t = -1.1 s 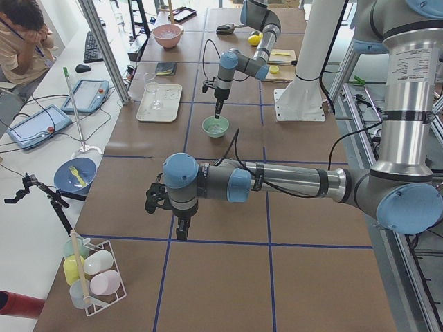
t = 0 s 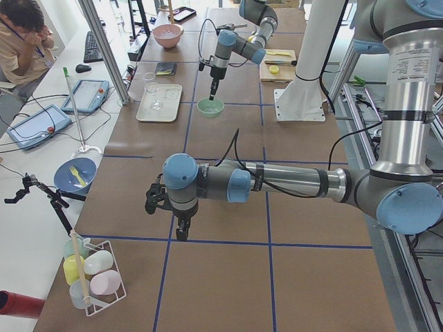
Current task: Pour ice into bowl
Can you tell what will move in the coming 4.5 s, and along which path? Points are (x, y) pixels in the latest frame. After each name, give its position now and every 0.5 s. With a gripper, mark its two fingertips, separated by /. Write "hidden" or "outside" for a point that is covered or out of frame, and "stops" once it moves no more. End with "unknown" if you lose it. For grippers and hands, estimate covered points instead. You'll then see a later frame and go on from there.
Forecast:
green bowl: (210, 107) (215, 77) (219, 47) (222, 46) (225, 46) stops
right gripper: (211, 100)/(212, 98) (214, 71)/(214, 69) (216, 41)/(216, 39) (217, 35)/(219, 33) (219, 29)/(221, 27) outside outside outside outside outside

